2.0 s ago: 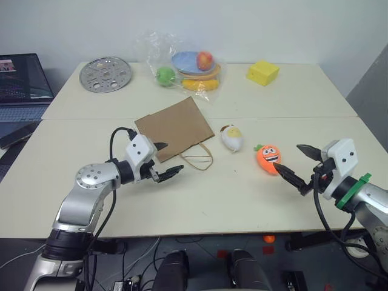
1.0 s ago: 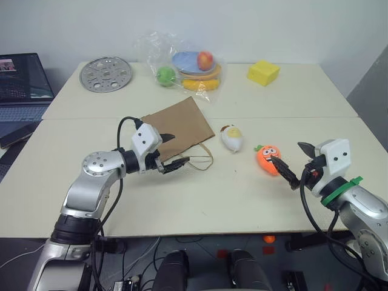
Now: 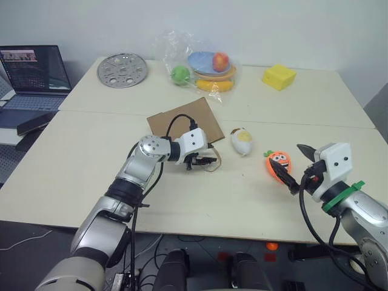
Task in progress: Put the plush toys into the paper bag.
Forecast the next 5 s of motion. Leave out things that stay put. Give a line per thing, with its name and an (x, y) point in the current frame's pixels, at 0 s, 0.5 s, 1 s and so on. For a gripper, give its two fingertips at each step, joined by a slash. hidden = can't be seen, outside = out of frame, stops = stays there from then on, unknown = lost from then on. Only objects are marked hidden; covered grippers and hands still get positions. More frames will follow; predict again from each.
brown paper bag: (186, 127) (186, 127) (188, 129) (184, 132) (179, 140) (175, 126) stops
white and yellow plush toy: (242, 141) (242, 141) (239, 141) (237, 141) (237, 141) (237, 141) (235, 141) (237, 141) (236, 141) (238, 139) (238, 128)
left gripper: (213, 146)/(217, 159) (213, 153)/(214, 156) (208, 113)/(209, 116) (202, 112)/(202, 115) (179, 82)/(179, 84) (158, 39)/(159, 42) (181, 85)/(182, 87) (189, 95)/(190, 97) stops
right gripper: (297, 145)/(269, 159) (295, 144)/(267, 158) (243, 140)/(226, 152) (197, 141)/(193, 144) (190, 149)/(187, 152) (190, 149)/(187, 152) (193, 140)/(190, 142) (207, 124)/(203, 127) (255, 133)/(240, 140) (246, 139)/(230, 148) (247, 133)/(238, 138)

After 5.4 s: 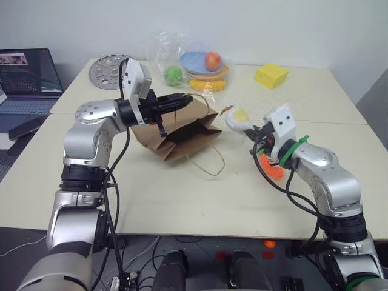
white and yellow plush toy: (238, 119) (227, 133) (202, 141) (185, 141) stops
orange carrot plush toy: (272, 164) (274, 164) hidden (275, 164) (275, 164) (274, 164) (273, 164) (273, 163) (229, 135) (207, 133) (196, 131)
left gripper: (192, 96)/(193, 99) (192, 95)/(192, 98) (195, 98)/(197, 100) (203, 101)/(204, 103) stops
right gripper: (247, 127)/(244, 130) (237, 140)/(234, 143) (212, 147)/(210, 150) (191, 143)/(188, 147) (194, 133)/(183, 144) (239, 145)/(221, 155) (287, 168)/(264, 173) (279, 173)/(275, 173) (239, 141)/(236, 144) (216, 139)/(213, 141) (203, 131)/(199, 135)

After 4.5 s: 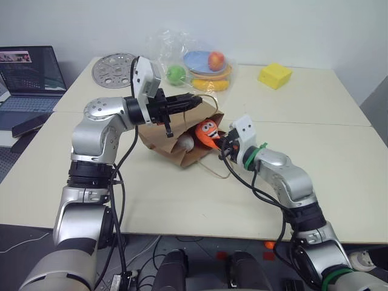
brown paper bag: (182, 132) (181, 132) (181, 132) (180, 133) (181, 132) (189, 132) (200, 138) (194, 149) (196, 148) (201, 146) (214, 143)
white and yellow plush toy: (184, 142) (184, 142) (185, 142) (185, 142) (186, 142) (192, 135) hidden hidden hidden hidden hidden
orange carrot plush toy: (207, 133) (196, 131) (196, 130) (195, 132) (197, 132) (201, 124) hidden hidden hidden hidden hidden
left gripper: (201, 98)/(202, 101) (202, 99)/(204, 102) (202, 101)/(203, 103) (201, 102)/(202, 105) (201, 101)/(202, 104) (218, 84)/(219, 87) (224, 69)/(226, 72) (206, 86)/(208, 89) (178, 109)/(187, 122) (156, 130)/(175, 150) (176, 128)/(187, 141)
right gripper: (216, 139)/(213, 141) (203, 131)/(199, 135) (211, 134)/(200, 148) (219, 162)/(206, 180) (218, 172)/(214, 177) (222, 126)/(219, 129) (216, 98)/(213, 101) (204, 112)/(204, 119) (214, 106)/(208, 124) (236, 112)/(224, 138) (261, 104)/(244, 132)

